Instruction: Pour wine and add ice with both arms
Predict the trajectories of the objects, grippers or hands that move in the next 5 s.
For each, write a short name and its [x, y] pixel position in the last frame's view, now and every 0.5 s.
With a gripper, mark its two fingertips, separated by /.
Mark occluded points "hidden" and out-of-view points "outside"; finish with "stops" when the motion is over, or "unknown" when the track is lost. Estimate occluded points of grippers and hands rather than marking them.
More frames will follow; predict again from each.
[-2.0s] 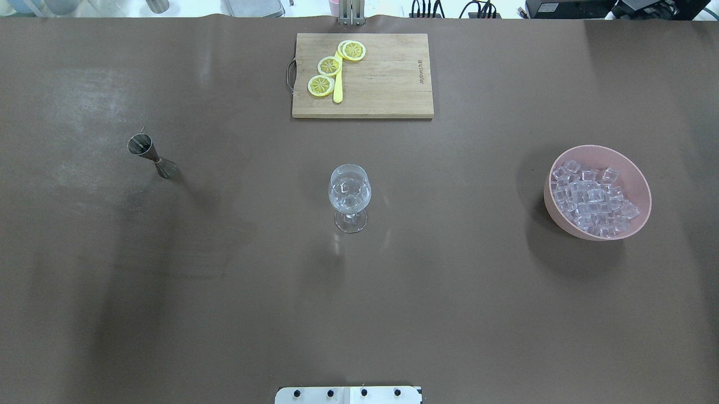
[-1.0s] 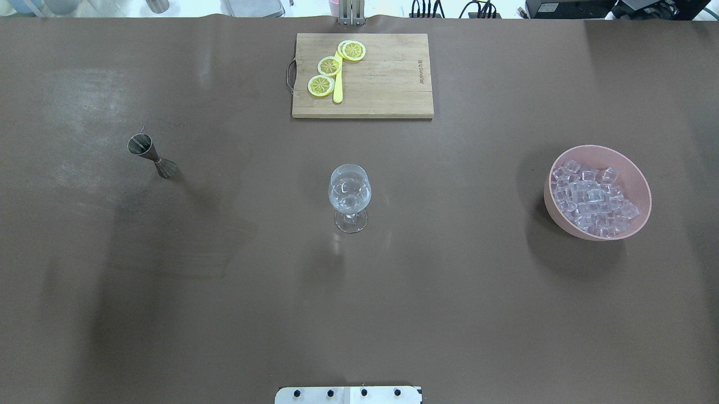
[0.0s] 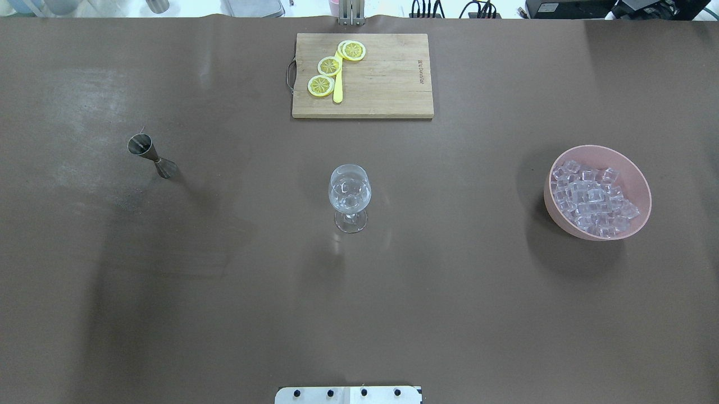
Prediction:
robot's left gripper: outside outside [20, 92]/[52, 113] [71, 116]/[101, 144] [108, 131]/[135, 160] [124, 140]/[150, 165] [139, 151]/[164, 172] [138, 146]/[164, 165] [138, 146]/[167, 164] [149, 156]/[178, 174] [152, 151]/[181, 169]

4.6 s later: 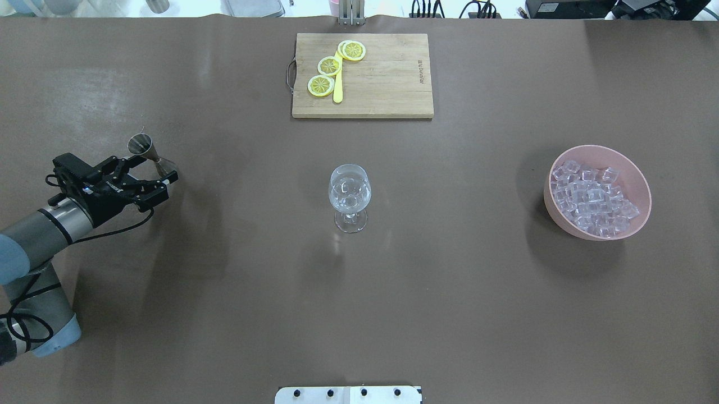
steel jigger: [153, 156] [153, 156] [153, 156] [153, 156] [153, 156] [170, 145] [186, 134] [211, 124] [235, 121] [257, 136] [267, 141]
robot's left gripper: [149, 156]/[178, 173] [152, 150]/[181, 168] [139, 142]/[171, 158] [139, 140]/[172, 155] [147, 140]/[173, 152] [157, 142]/[167, 147] [175, 133]/[184, 137] [224, 121]/[231, 125] [250, 115]/[258, 122] [269, 135]/[275, 143] [277, 145]/[282, 154]

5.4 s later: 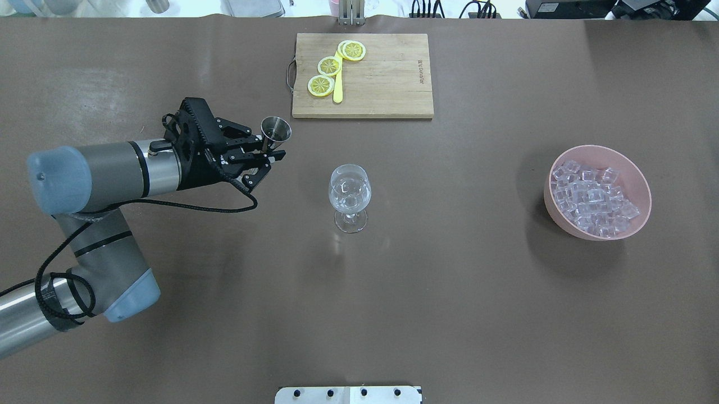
steel jigger: [272, 143] [291, 137] [299, 125] [305, 131] [312, 138] [318, 144] [318, 139] [315, 134] [314, 132] [327, 142] [331, 143]
robot's left gripper: [280, 144]/[285, 153] [298, 135]/[303, 145] [303, 118]/[308, 129] [314, 136]/[318, 147] [323, 138]/[326, 149] [324, 134]/[327, 145] [322, 123]/[324, 133] [320, 116]/[321, 126] [321, 115]/[320, 125] [333, 122]/[333, 132] [334, 123]/[336, 134]

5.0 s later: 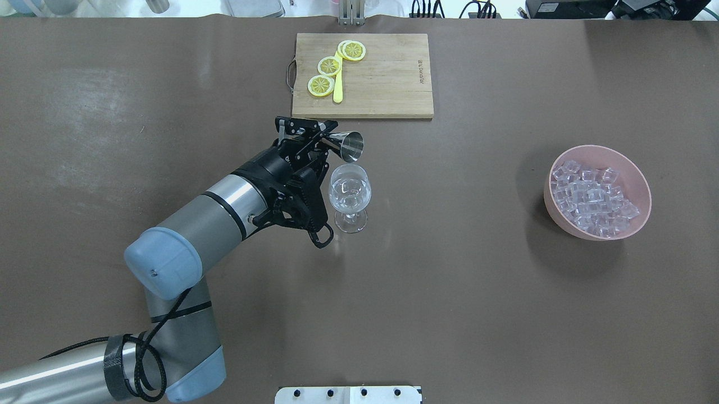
steel jigger: [333, 143] [290, 143] [235, 144] [151, 151] [83, 161] [63, 163] [67, 158] [68, 161] [72, 165] [78, 169] [84, 174]
robot's left gripper: [334, 123]/[337, 134] [302, 130]/[307, 141] [241, 129]/[248, 138] [158, 141]/[167, 147] [95, 159]/[104, 163] [73, 158]/[82, 160] [78, 153]/[87, 155] [79, 156]/[88, 158] [83, 159]/[92, 161] [90, 163]/[99, 165] [95, 167]/[103, 169]

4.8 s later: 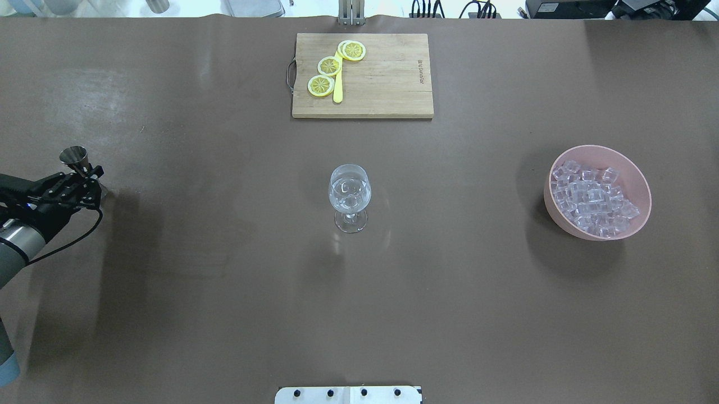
robot's left gripper: [94, 166]/[103, 168] [93, 168]/[105, 172] [74, 171]/[111, 181] [51, 185]/[87, 197] [27, 207]/[60, 222] outside/[27, 196] outside outside outside outside outside
robot's right gripper: outside outside outside outside outside outside outside [657, 145]/[696, 138] [585, 161]/[624, 151] [573, 184]/[609, 175] [579, 193]/[608, 185]

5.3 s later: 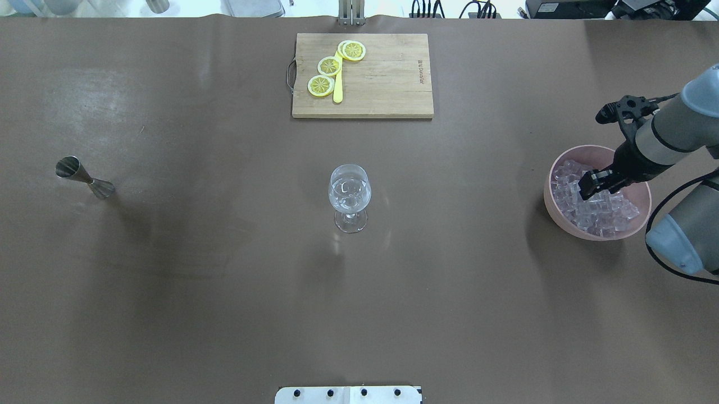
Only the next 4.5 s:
clear ice cube: [593, 195] [595, 195] [583, 185] [501, 144] [419, 133] [383, 144] [348, 156] [349, 168] [349, 190] [349, 191]
robot's right gripper: [582, 195]/[608, 189] [590, 197]/[602, 194] [576, 184]/[587, 181] [493, 143]/[506, 142] [392, 126]/[406, 128] [341, 141]/[355, 143] [339, 158]/[353, 160] [340, 166]/[355, 168] [333, 171]/[363, 174] [361, 159]/[414, 162]

